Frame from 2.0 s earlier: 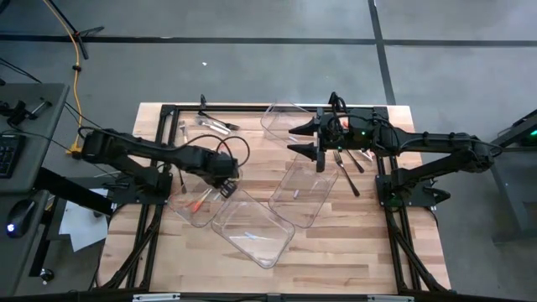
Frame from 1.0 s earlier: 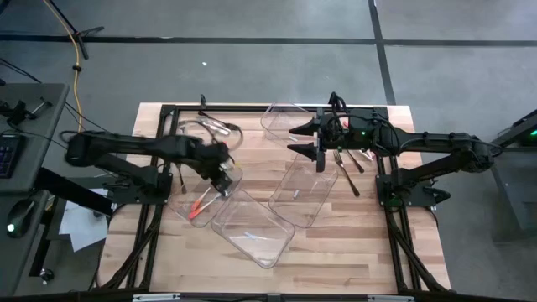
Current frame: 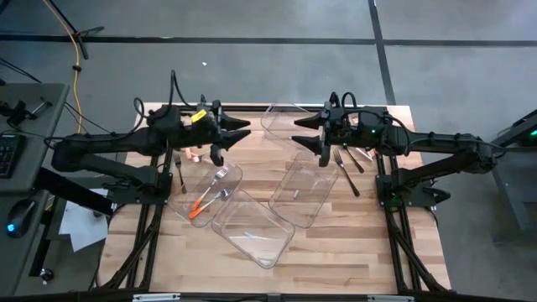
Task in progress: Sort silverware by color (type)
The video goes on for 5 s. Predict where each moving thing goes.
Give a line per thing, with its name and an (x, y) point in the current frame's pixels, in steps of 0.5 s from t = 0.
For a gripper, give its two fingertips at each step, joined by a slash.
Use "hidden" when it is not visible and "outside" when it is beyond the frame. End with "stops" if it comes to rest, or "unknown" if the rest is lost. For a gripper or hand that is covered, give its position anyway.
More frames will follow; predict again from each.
robot's left gripper: (251, 123)/(251, 130) (251, 124)/(251, 131) (252, 132)/(252, 135) stops
robot's right gripper: (293, 137)/(294, 123) (293, 137)/(294, 123) (293, 137)/(294, 123) (294, 126)/(298, 114) (349, 122)/(362, 123) (362, 142)/(371, 149) (364, 141)/(370, 150) (367, 138)/(373, 148) (369, 141)/(374, 150) stops

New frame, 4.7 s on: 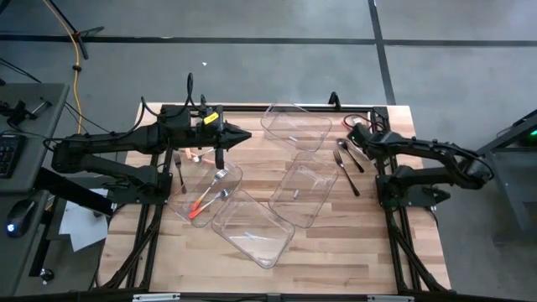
robot's right gripper: (367, 144)/(370, 149) (367, 143)/(370, 148) (370, 143)/(370, 143) (371, 140)/(371, 140) (367, 140)/(370, 144) (369, 139)/(373, 148) (370, 140)/(372, 147) (370, 141)/(371, 145) (369, 143)/(369, 143) (374, 137)/(374, 137) (373, 131)/(373, 131)

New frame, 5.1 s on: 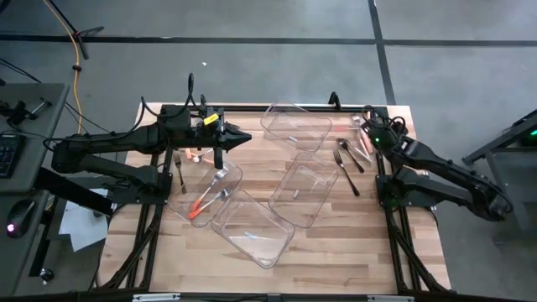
orange-handled fork: (353, 128) (358, 104) (333, 108) (296, 133) (277, 146) (273, 148) (273, 148) (273, 145) (250, 133) (235, 153) (221, 173)
robot's left gripper: (252, 136)/(252, 136) (252, 136)/(252, 136) (252, 136)/(252, 136) (252, 136)/(252, 136) (262, 145)/(262, 152) (270, 151)/(271, 159) (275, 155)/(275, 162) (274, 152)/(274, 152) (253, 138)/(253, 138) (230, 162)/(230, 162) (203, 187)/(203, 187)
robot's right gripper: (374, 130)/(374, 130) (381, 102)/(381, 102) (352, 100)/(352, 100) (315, 116)/(315, 116) (290, 125)/(290, 125) (284, 128)/(284, 128) (284, 128)/(284, 128) (284, 128)/(285, 128) (306, 123)/(312, 115) (306, 130)/(313, 120) (306, 130)/(313, 120)

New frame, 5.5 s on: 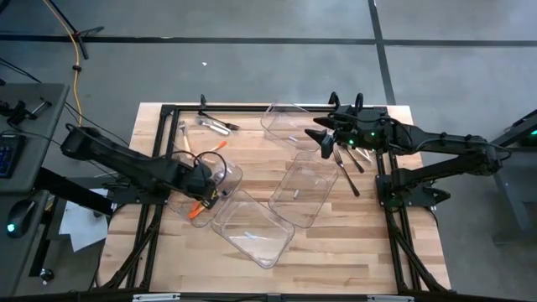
robot's left gripper: (205, 193)/(205, 193) (207, 194)/(207, 194) (208, 192)/(210, 193) (203, 190)/(210, 194) (211, 134)/(215, 139) (220, 108)/(223, 118) (228, 118)/(230, 127) (223, 104)/(227, 109) (207, 120)/(215, 123) (208, 143)/(216, 146) (211, 150)/(219, 153)

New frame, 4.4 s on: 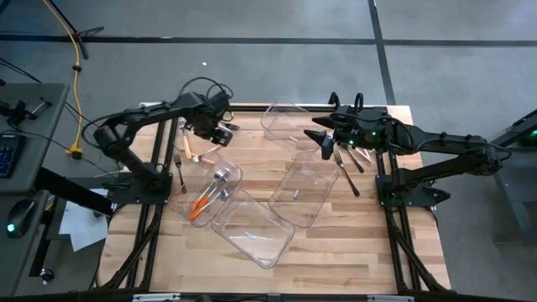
orange-handled fork: (210, 151) (210, 151) (211, 149) (211, 145) (211, 143) (212, 142) (213, 141) (215, 143) (220, 142) (229, 141) (237, 139)
robot's left gripper: (209, 140)/(216, 143) (211, 150)/(218, 152) (212, 147)/(219, 150) (213, 143)/(220, 147) (213, 137)/(219, 141) (212, 137)/(218, 142) (209, 140)/(215, 145) (212, 143)/(213, 144) (217, 145)/(217, 145) (227, 125)/(227, 125) (240, 132)/(240, 132)

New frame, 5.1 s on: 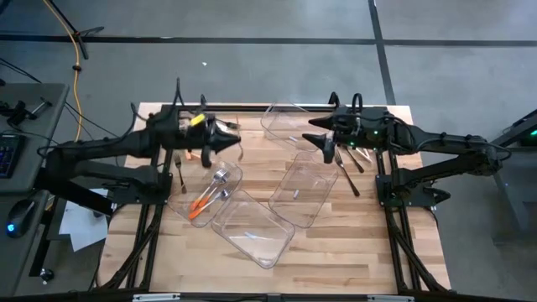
orange-handled fork: (239, 139) (240, 148) (228, 160) (212, 179) (212, 191) (213, 195) stops
robot's left gripper: (241, 139)/(241, 139) (244, 148)/(244, 148) (223, 158)/(223, 158) (203, 186)/(203, 186) (208, 191)/(208, 191) (205, 191)/(208, 194) (204, 190)/(209, 194) (221, 165)/(224, 170) (221, 123)/(222, 132) (231, 132)/(232, 140) (231, 132)/(232, 140)
robot's right gripper: (303, 135)/(308, 123) (302, 137)/(306, 124) (302, 137)/(306, 124) (292, 142)/(296, 129) (291, 141)/(295, 128) (291, 142)/(295, 128) (291, 141)/(295, 128) (291, 141)/(295, 128) (290, 140)/(295, 127) (295, 138)/(299, 124) (309, 116)/(319, 108)

